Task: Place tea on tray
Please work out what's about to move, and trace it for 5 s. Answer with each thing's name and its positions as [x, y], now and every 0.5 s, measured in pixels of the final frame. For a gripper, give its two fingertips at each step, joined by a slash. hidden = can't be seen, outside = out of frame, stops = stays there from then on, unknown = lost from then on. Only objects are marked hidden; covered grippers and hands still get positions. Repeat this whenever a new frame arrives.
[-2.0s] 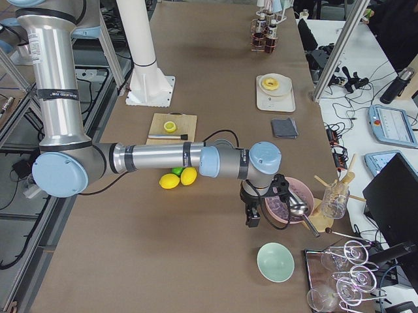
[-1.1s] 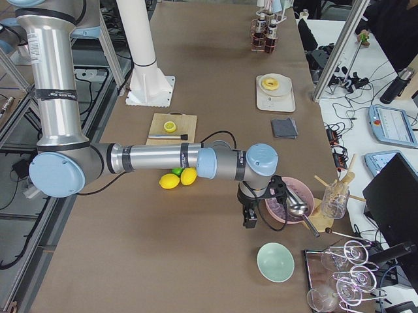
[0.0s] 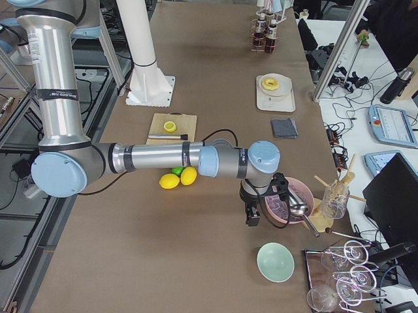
left gripper: outside outside outside outside outside outside [242, 11]/[243, 9] [241, 13]/[243, 11] [243, 15]/[245, 13] [248, 16]/[249, 14] [253, 17]/[254, 14]

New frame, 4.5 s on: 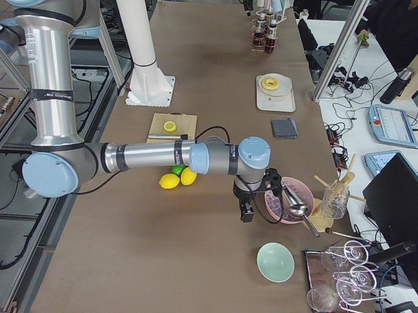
tea bottle with white cap: [259, 31] [259, 31] [259, 31] [259, 31] [259, 31] [259, 28] [260, 23] [262, 17] [261, 12] [260, 8] [254, 22]
left gripper: [248, 16]/[250, 14] [253, 17]/[254, 14] [257, 17]/[259, 14] [260, 17]/[261, 15] [261, 18]/[262, 15] [261, 14]/[263, 11] [262, 9]/[263, 6] [265, 3]/[266, 1] outside outside outside

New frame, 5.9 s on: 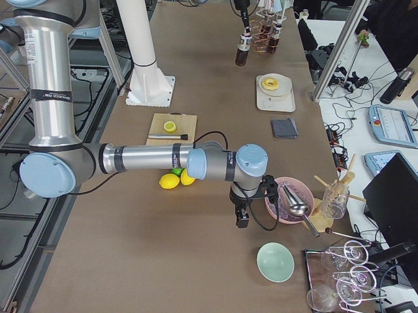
tea bottle with white cap: [244, 49] [238, 60] [232, 71] [228, 79] stops
left gripper: [248, 34]/[248, 31] [241, 45]/[241, 43] [234, 57]/[234, 54] [229, 64]/[230, 62] [228, 64]/[228, 61] [231, 59]/[232, 56] [238, 47]/[239, 45] [246, 36]/[247, 33] [247, 23]/[248, 21] [242, 10]/[243, 8] outside
right gripper: [242, 228]/[241, 224] [241, 228]/[241, 224] [241, 228]/[241, 224] [241, 228]/[241, 224] [242, 228]/[241, 224] [244, 225]/[244, 221] [249, 219]/[249, 215] [254, 213]/[253, 209] [259, 193]/[258, 190] [264, 162]/[262, 159] [258, 118]/[256, 116]

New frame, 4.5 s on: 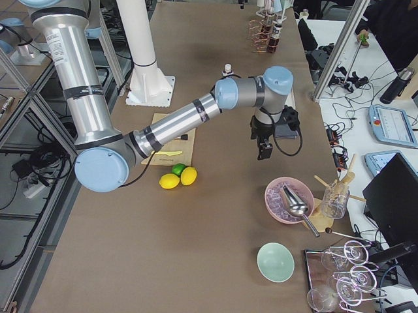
tea bottle with white cap: [227, 82] [227, 82] [227, 82] [227, 82] [227, 82] [227, 82] [227, 82] [227, 82] [230, 82] [237, 83] [243, 83]
right gripper: [264, 160]/[262, 156] [257, 115]/[255, 113] [248, 97]/[246, 95] [238, 81]/[236, 79] [233, 74]/[232, 72] [228, 66]/[227, 64] [229, 69]/[227, 67] [230, 73]/[228, 70] [233, 73]/[232, 71] [240, 72]/[239, 69] [247, 70]/[245, 67]

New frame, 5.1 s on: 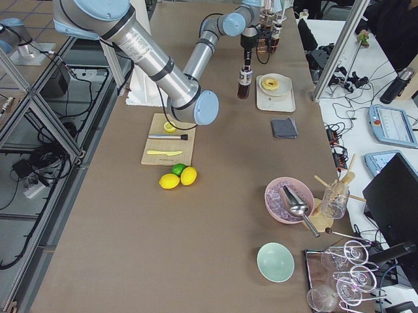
tea bottle with white cap: [244, 83] [260, 86] [277, 89] [278, 89] [278, 89] [279, 91] stops
right gripper: [248, 70]/[246, 67] [266, 73]/[264, 70] [284, 75]/[282, 73] [285, 76]/[283, 73] [284, 76]/[282, 73] [285, 77]/[283, 74] [286, 76]/[284, 74] [284, 73]/[283, 70] [274, 76]/[272, 74] [273, 126]/[271, 123] [272, 176]/[270, 172]

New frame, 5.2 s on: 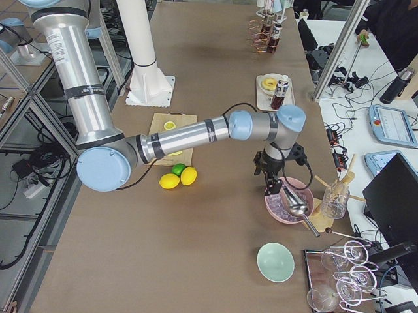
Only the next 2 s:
right gripper: [271, 196]/[269, 192] [262, 225]/[260, 220] [256, 242]/[255, 237] stops

